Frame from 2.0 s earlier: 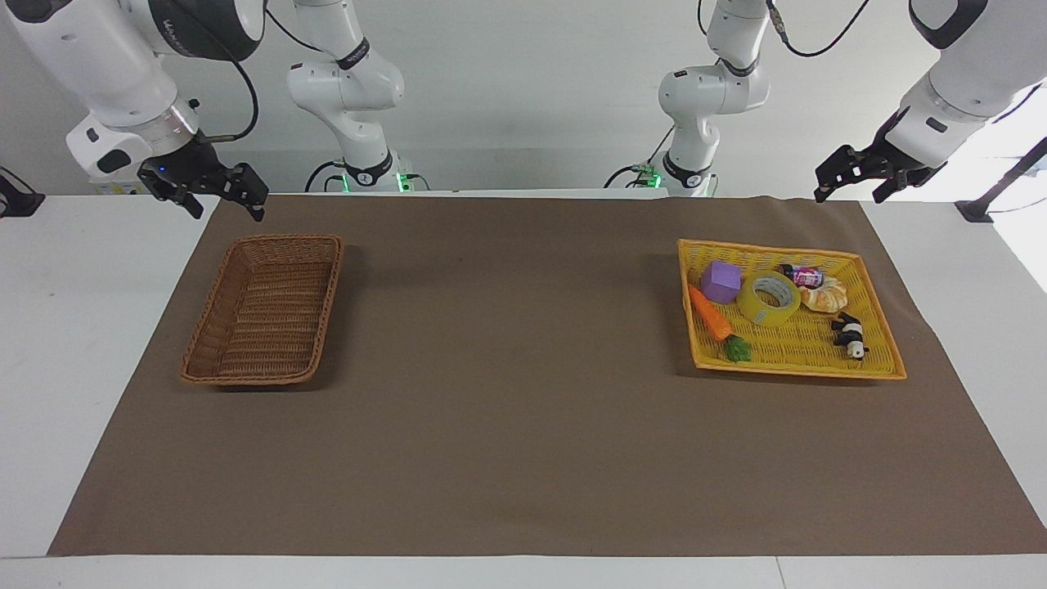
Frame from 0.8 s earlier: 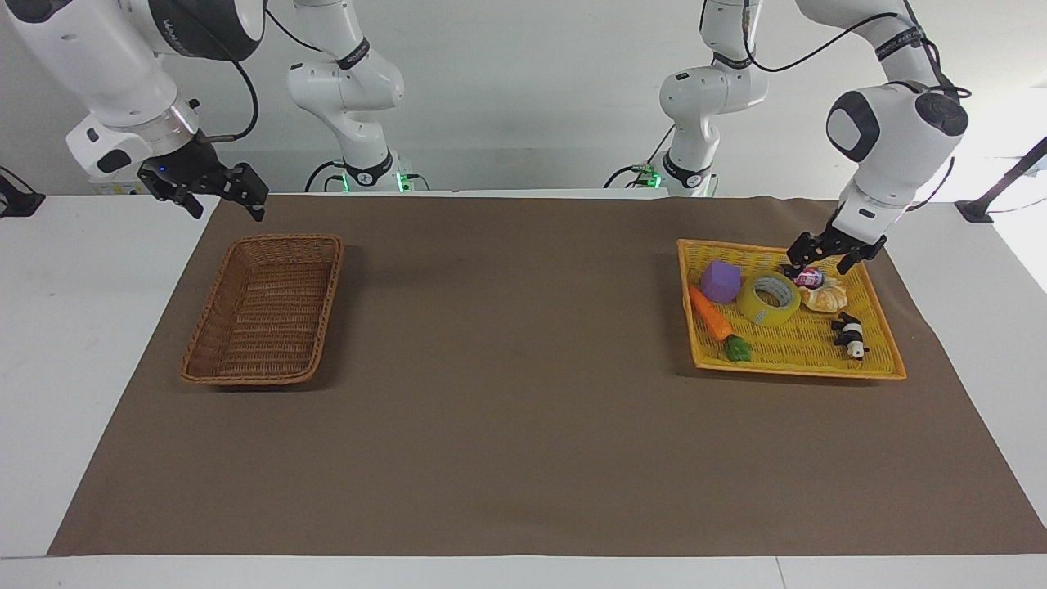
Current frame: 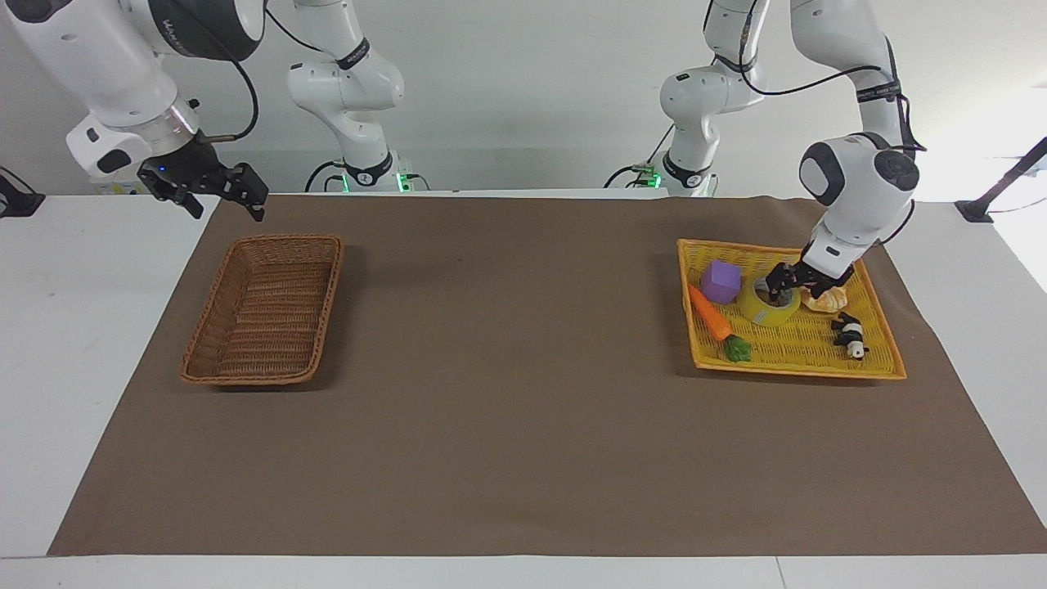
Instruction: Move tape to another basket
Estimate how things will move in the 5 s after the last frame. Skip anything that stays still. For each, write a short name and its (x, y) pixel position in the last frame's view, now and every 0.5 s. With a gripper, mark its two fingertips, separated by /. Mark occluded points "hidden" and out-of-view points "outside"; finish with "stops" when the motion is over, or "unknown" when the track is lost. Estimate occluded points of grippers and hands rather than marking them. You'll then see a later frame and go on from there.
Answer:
yellow tape roll: (769, 298) (769, 298) (769, 298) (769, 298) (767, 299) (767, 304) (611, 290) (571, 279) stops
robot's left gripper: (774, 299)/(813, 297) (777, 302)/(805, 300) (771, 302)/(799, 301) (766, 301)/(792, 300) (777, 305)/(787, 305) (806, 308)/(818, 308) (616, 298)/(627, 297) (588, 288)/(599, 287) stops
robot's right gripper: (202, 214)/(258, 217) (202, 214)/(258, 217) (202, 214)/(258, 217) (202, 214)/(258, 217) (202, 214)/(258, 217) (202, 214)/(258, 217) (202, 214)/(258, 217) (198, 207)/(254, 210) (272, 218)/(318, 196) (428, 267)/(458, 233) (498, 295)/(522, 266)

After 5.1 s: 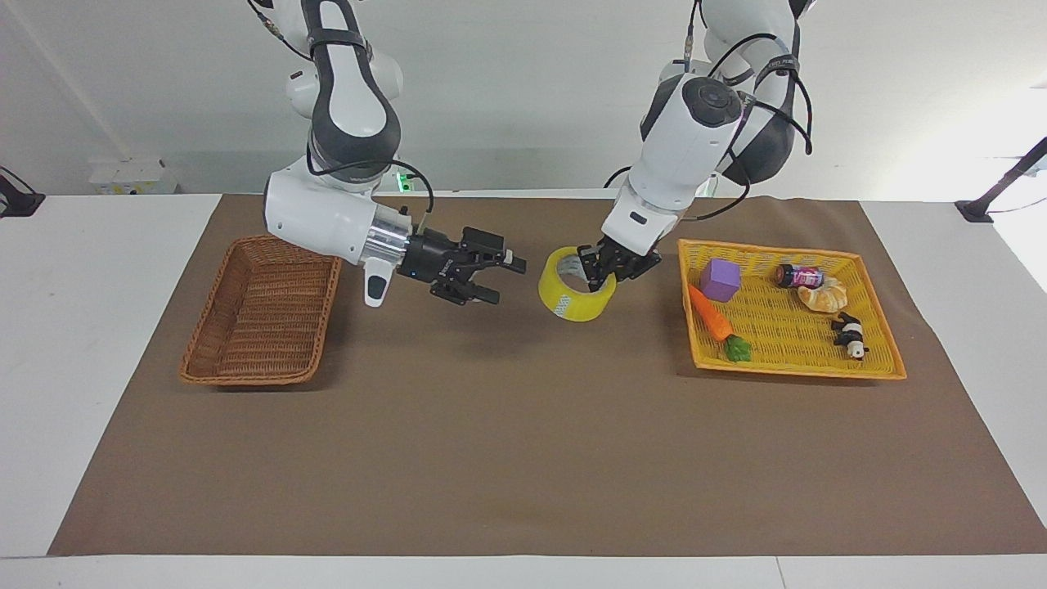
yellow tape roll: (578, 283) (584, 288) (584, 289) (586, 291) (586, 291) (586, 293) (585, 296) (502, 304) (367, 314) (282, 298) (288, 299)
robot's left gripper: (594, 292)/(605, 291) (600, 295)/(611, 294) (602, 296)/(613, 295) (602, 298)/(613, 298) (602, 299)/(613, 298) (603, 299)/(614, 298) (625, 299)/(667, 294) (828, 298)/(867, 282) (853, 279)/(902, 268) (862, 249)/(915, 238) (853, 233)/(908, 223)
robot's right gripper: (500, 297)/(525, 269) (532, 295)/(556, 268) (539, 299)/(563, 274) (552, 296)/(578, 271) (557, 296)/(576, 277) (560, 296)/(576, 281) (560, 298)/(575, 283) (527, 305)/(542, 290) (353, 314)/(362, 302) (254, 288)/(262, 278) (276, 294)/(285, 283)

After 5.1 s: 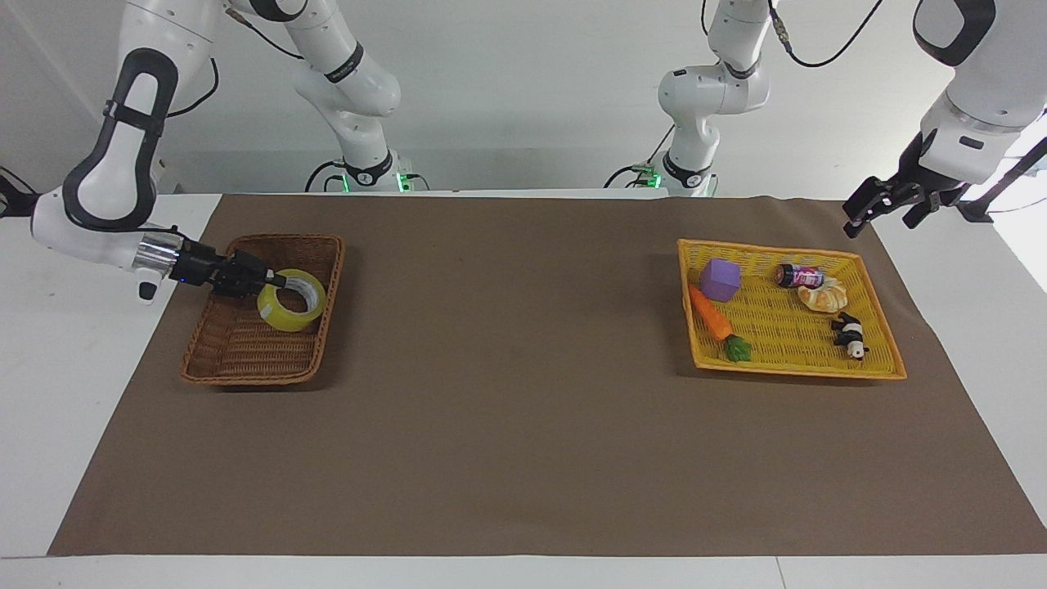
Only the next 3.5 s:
robot's left gripper: (852, 232)/(907, 223) (849, 222)/(904, 212) (844, 212)/(900, 204) (852, 192)/(910, 183) (835, 195)/(889, 187) (843, 203)/(899, 195) (858, 207)/(914, 197) (860, 217)/(917, 208)
robot's right gripper: (276, 294)/(286, 283) (272, 292)/(283, 282) (246, 298)/(266, 280) (186, 284)/(229, 261) (169, 224)/(227, 218) (184, 224)/(245, 220) (179, 211)/(241, 209) (179, 214)/(240, 212)

